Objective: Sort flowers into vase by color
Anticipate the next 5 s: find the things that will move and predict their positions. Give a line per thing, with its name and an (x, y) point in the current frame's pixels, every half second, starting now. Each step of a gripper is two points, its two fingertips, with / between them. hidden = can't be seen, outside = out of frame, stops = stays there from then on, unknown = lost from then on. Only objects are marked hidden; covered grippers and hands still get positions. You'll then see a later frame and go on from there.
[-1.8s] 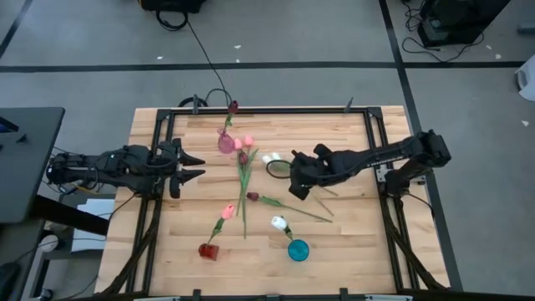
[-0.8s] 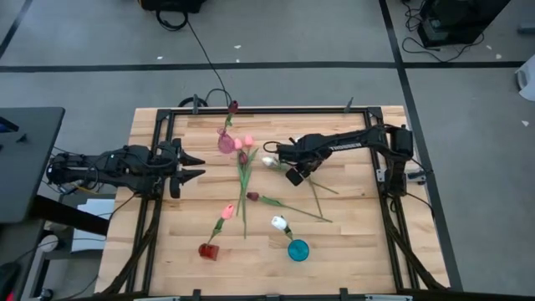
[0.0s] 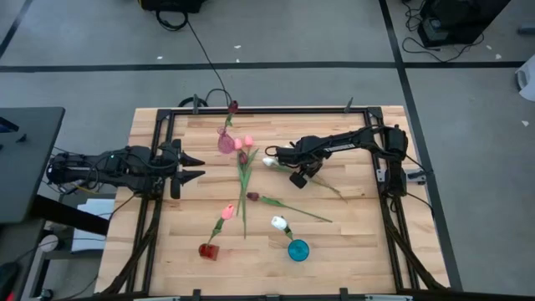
white tulip: (314, 174) (301, 176) (304, 201) (303, 219) (298, 227) (294, 234) (290, 231) (286, 231) stops
white tulip: (284, 231) (284, 231) (284, 231) (284, 231) (284, 231) (284, 231) (283, 236) (283, 246) stops
robot's right gripper: (312, 171)/(312, 171) (303, 179)/(303, 178) (301, 215)/(301, 215) (304, 226)/(304, 226) (297, 233)/(297, 232) (299, 247)/(301, 241) (318, 225)/(322, 218) (306, 203)/(310, 197) (295, 179)/(298, 172) (296, 176)/(299, 170) (301, 176)/(301, 176)

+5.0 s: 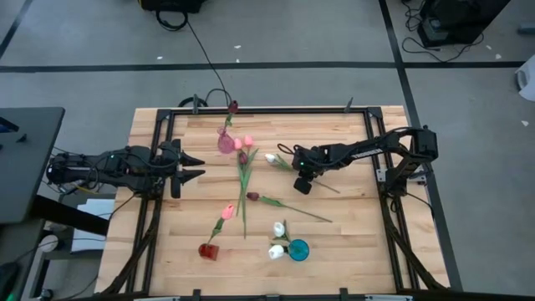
white tulip: (299, 173) (277, 161) (269, 135) (270, 136) (270, 136) (273, 141) (293, 191) (305, 211) (310, 222) (316, 233) (320, 242)
robot's left gripper: (204, 163)/(205, 171) (210, 163)/(211, 171) (233, 153)/(233, 162) (262, 147)/(262, 156) (272, 147)/(272, 156) (268, 151)/(267, 161) (247, 163)/(245, 173) (224, 159)/(223, 170) stops
robot's right gripper: (301, 176)/(301, 176) (279, 165)/(279, 165) (270, 148)/(270, 148) (271, 147)/(271, 147) (271, 148)/(271, 147) (273, 153)/(273, 153) (294, 201)/(294, 200) (302, 224)/(302, 224) (299, 234)/(299, 234) (305, 240)/(306, 235) (301, 253)/(301, 238)

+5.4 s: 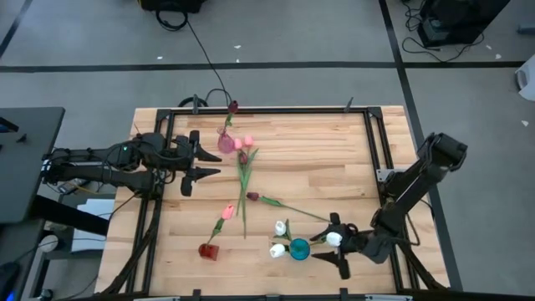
white tulip: (321, 242) (321, 242) (313, 225) stops
dark red tulip: (287, 207) (287, 207) (287, 207) (287, 207) (287, 207) (287, 207) (280, 199) (252, 173) (233, 157) (229, 154) (226, 151)
robot's left gripper: (221, 160)/(220, 170) (214, 158)/(213, 168) (206, 160)/(205, 169) (212, 162)/(211, 171) (212, 162)/(211, 171) (212, 162)/(211, 171) (212, 162)/(211, 171) (214, 160)/(214, 168) (226, 160)/(227, 169) (236, 160)/(237, 169) (238, 156)/(238, 166)
robot's right gripper: (311, 256)/(310, 240) (322, 233)/(325, 223) (311, 210)/(316, 202) (293, 199)/(296, 190) (284, 205)/(286, 195) (290, 210)/(291, 202) (289, 204)/(289, 204) (256, 175)/(256, 175) (233, 161)/(233, 161) (230, 159)/(230, 159) (230, 157)/(230, 157)

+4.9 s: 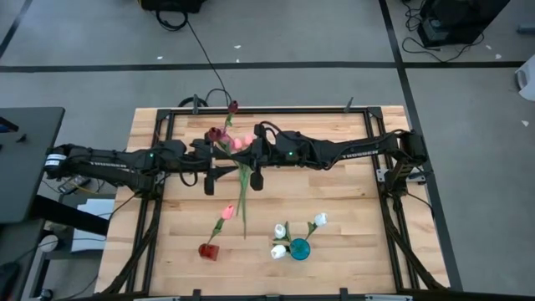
dark red tulip: (229, 152) (216, 147) (203, 143) (199, 134) (207, 120) (214, 122) (217, 130) stops
robot's left gripper: (238, 157)/(238, 166) (238, 158)/(238, 160) (226, 153)/(226, 153) (211, 133)/(211, 134) (216, 120)/(216, 120) (219, 128)/(220, 130) (212, 127)/(216, 136) (201, 129)/(207, 137) (205, 135)/(209, 144) stops
robot's right gripper: (230, 157)/(230, 157) (230, 159)/(230, 158) (241, 167)/(242, 159) (251, 173)/(252, 165) (252, 179)/(253, 170) (252, 181)/(253, 173) (253, 176)/(255, 168) (251, 164)/(254, 158) (240, 175)/(245, 169) (242, 187)/(247, 181) (242, 193)/(245, 189)

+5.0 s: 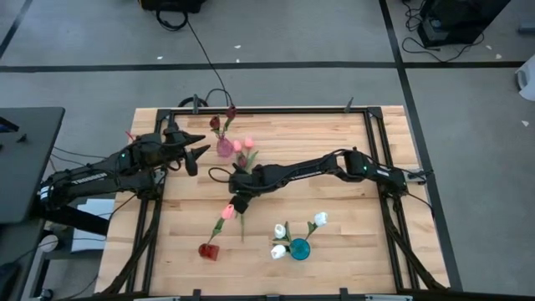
dark red tulip: (242, 196) (243, 196) (247, 193) (254, 188) (255, 186) (255, 185) (254, 184) (257, 182) (270, 176) (284, 171) (258, 165)
robot's left gripper: (205, 137)/(210, 146) (208, 144)/(211, 153) (208, 144)/(211, 153) (208, 144)/(211, 153) (209, 144)/(212, 153) (209, 144)/(212, 153) (209, 144)/(212, 153) (209, 144)/(212, 153) (209, 147)/(212, 155) (205, 149)/(207, 159) (213, 159)/(212, 169)
robot's right gripper: (241, 194)/(244, 189) (239, 194)/(242, 190) (249, 190)/(255, 182) (264, 186)/(270, 179) (256, 182)/(263, 176) (257, 177)/(265, 172) (254, 168)/(262, 164) (258, 164)/(262, 162) (266, 161)/(266, 160) (275, 158)/(275, 157) (237, 156)/(237, 155)

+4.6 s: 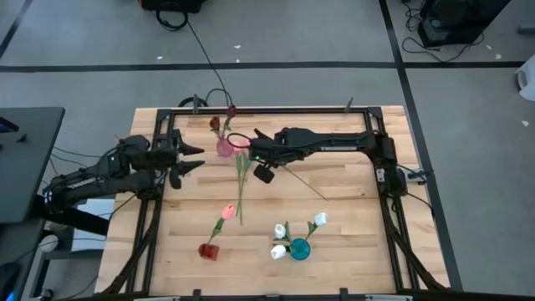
dark red tulip: (287, 170) (251, 164) (225, 159) (220, 156) (218, 154) (217, 153) (207, 143) (196, 130) (192, 123) (193, 113) (196, 105)
robot's left gripper: (204, 152)/(205, 162) (215, 159)/(215, 169) (222, 154)/(222, 165) (227, 159)/(225, 170) (226, 157)/(224, 169) (228, 155)/(227, 157) (217, 146)/(217, 147) (206, 127)/(206, 127) (204, 127)/(204, 127) (202, 113)/(202, 113) (202, 108)/(202, 108)
robot's right gripper: (271, 157)/(271, 157) (233, 154)/(233, 154) (213, 152)/(213, 152) (211, 149)/(211, 149) (208, 144)/(208, 144) (208, 146)/(208, 145) (225, 164)/(230, 150) (251, 174)/(256, 163) (264, 173)/(269, 164) (269, 178)/(273, 169) (268, 176)/(272, 168)

